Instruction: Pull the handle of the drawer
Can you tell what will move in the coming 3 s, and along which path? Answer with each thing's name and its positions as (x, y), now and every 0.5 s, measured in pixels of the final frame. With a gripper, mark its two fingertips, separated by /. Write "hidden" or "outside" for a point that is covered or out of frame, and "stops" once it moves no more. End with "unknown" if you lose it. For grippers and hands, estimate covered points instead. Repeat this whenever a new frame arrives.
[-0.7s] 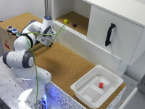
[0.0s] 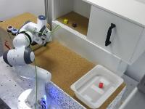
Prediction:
gripper: (45, 41)/(38, 37) (44, 41)/(38, 37) (44, 41)/(38, 36) (43, 41)/(38, 36) (43, 42)/(38, 37) (43, 42)/(39, 37) (42, 41)/(41, 39)

